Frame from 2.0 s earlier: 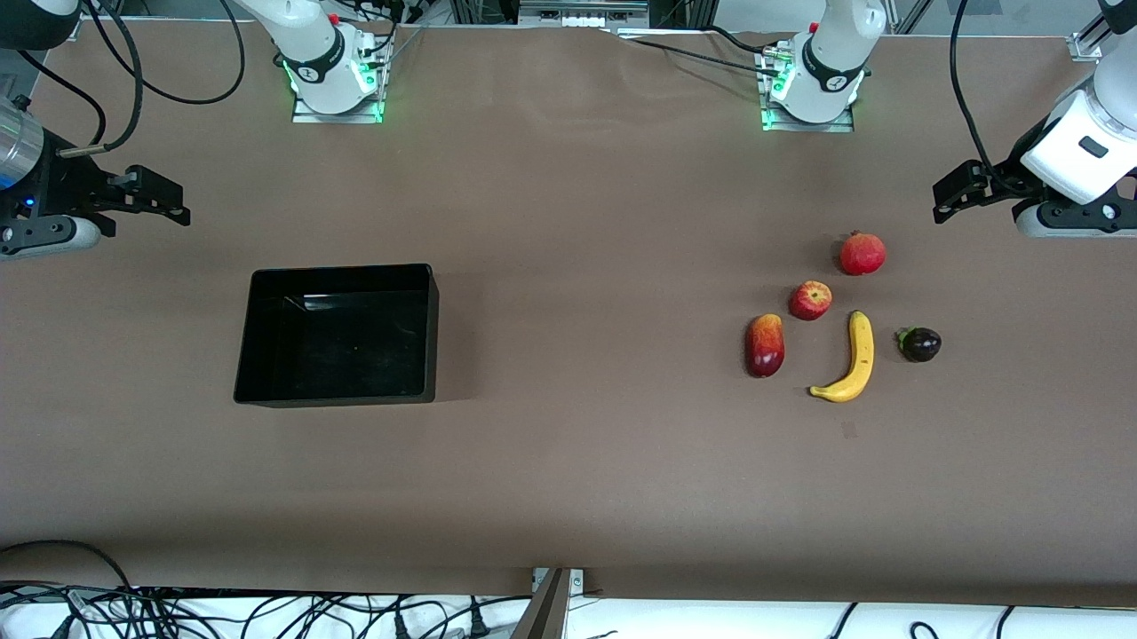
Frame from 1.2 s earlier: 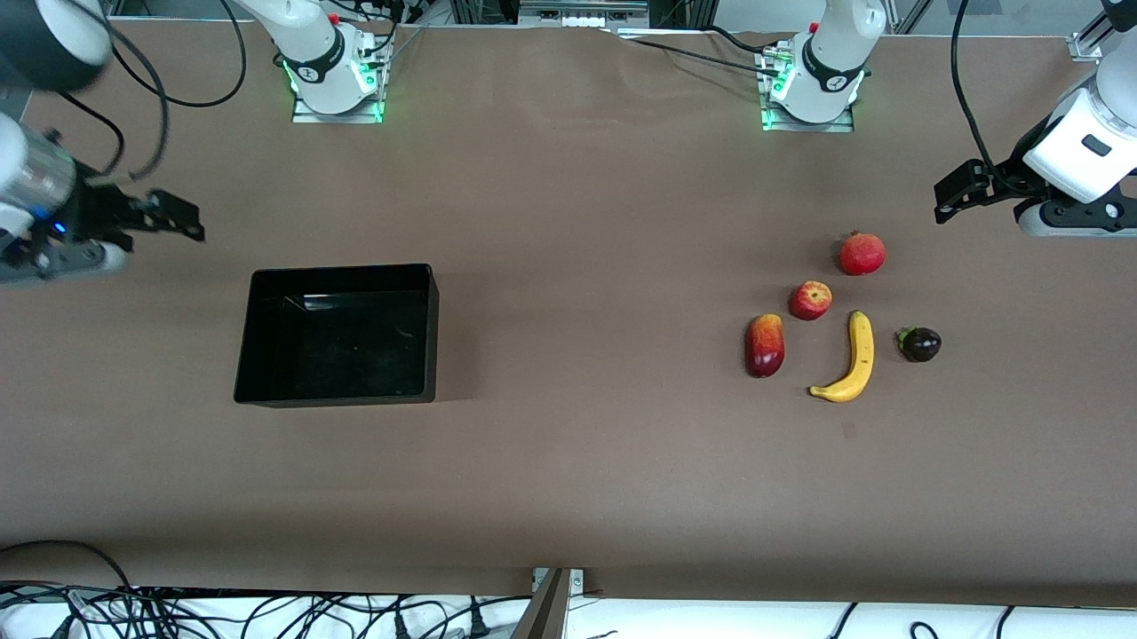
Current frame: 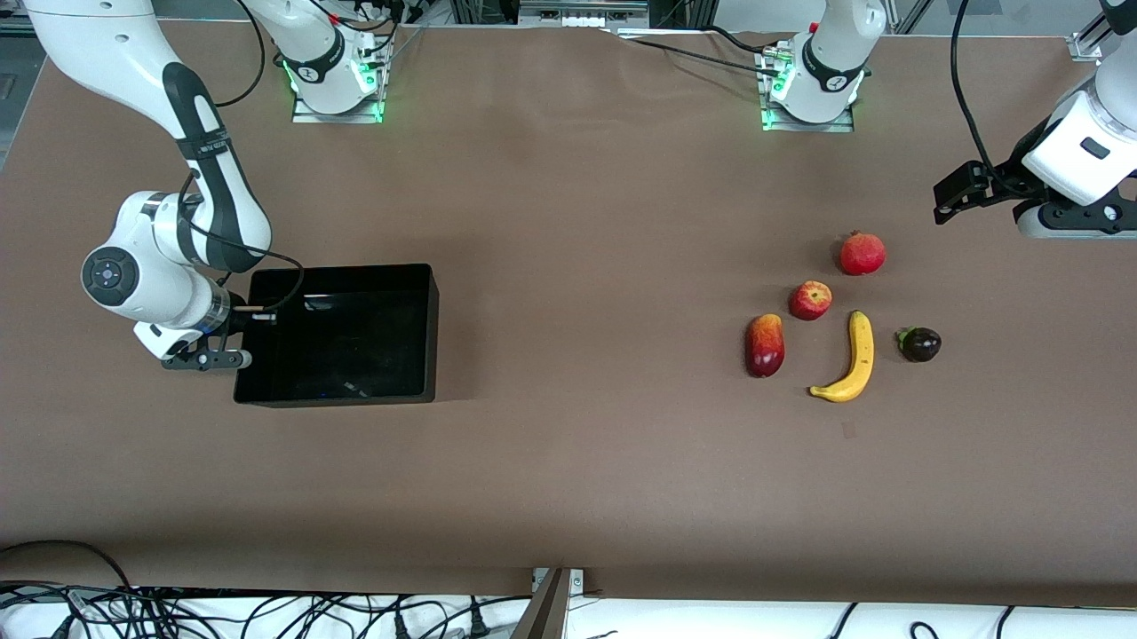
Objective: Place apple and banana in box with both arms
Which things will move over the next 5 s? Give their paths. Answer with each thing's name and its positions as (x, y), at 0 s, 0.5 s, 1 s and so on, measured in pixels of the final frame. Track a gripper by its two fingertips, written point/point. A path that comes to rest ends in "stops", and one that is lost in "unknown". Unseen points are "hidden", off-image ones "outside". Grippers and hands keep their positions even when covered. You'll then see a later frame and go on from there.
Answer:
black box: (338, 334) (345, 339) (440, 328) (568, 311) (642, 313) (656, 324) stops
robot's left gripper: (939, 218)/(1011, 218) (939, 218)/(1011, 218) (939, 218)/(1011, 218) (939, 217)/(1011, 217) (900, 215)/(965, 216) (846, 270)/(903, 274) (809, 288)/(859, 292) (794, 293)/(841, 298) (791, 301)/(824, 305) (787, 291)/(826, 297) (673, 279)/(710, 282)
robot's right gripper: (249, 329)/(275, 328) (267, 331)/(269, 331) (340, 336)/(341, 336) (487, 314)/(489, 314) (553, 309)/(554, 309) (566, 315)/(567, 315) (572, 315)/(574, 315) (558, 313)/(591, 313) (515, 313)/(568, 314) (378, 317)/(441, 318) (230, 257)/(296, 252)

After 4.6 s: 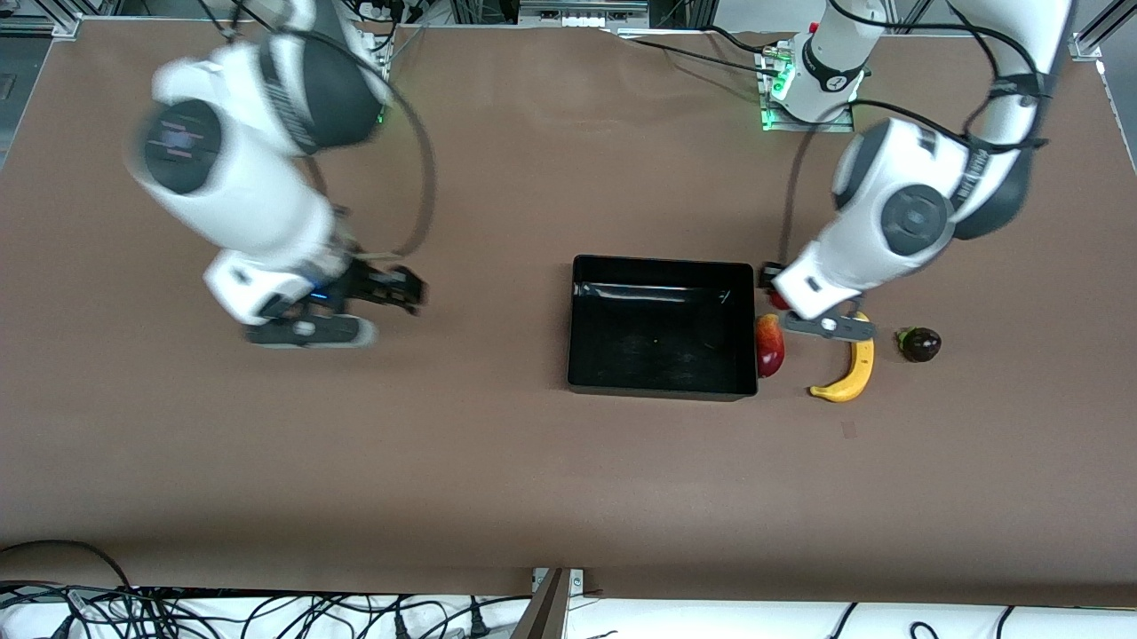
red apple: (785, 293) hidden hidden (693, 300) (693, 300) (693, 300) (693, 300) hidden hidden hidden (693, 296)
yellow banana: (853, 362) (853, 362) (853, 362) (853, 362) (853, 362) (852, 361) (850, 356) (790, 351) (714, 345) (639, 339) (634, 337)
robot's left gripper: (769, 289)/(809, 294) (672, 286)/(708, 289) (673, 298)/(707, 301) (694, 306)/(745, 306) (839, 334)/(890, 347) (837, 361)/(872, 380) (844, 363)/(860, 372) (762, 322)/(781, 328) (635, 320)/(652, 324) (633, 334)/(666, 341) (782, 322)/(845, 324)
robot's right gripper: (347, 309)/(411, 309) (213, 246)/(280, 241) (164, 203)/(232, 198) (141, 210)/(210, 203) (146, 217)/(216, 210) (138, 210)/(209, 204) stops

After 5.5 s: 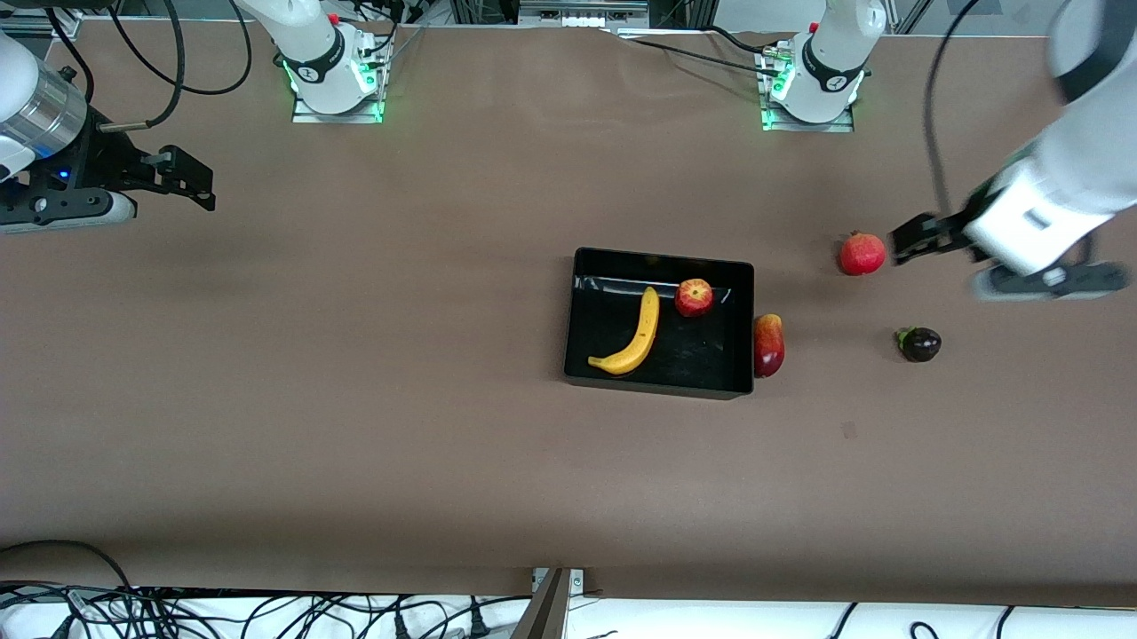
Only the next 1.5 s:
robot's left gripper: (897, 259)/(968, 256) (935, 222)/(1005, 224) (927, 223)/(996, 225) unknown

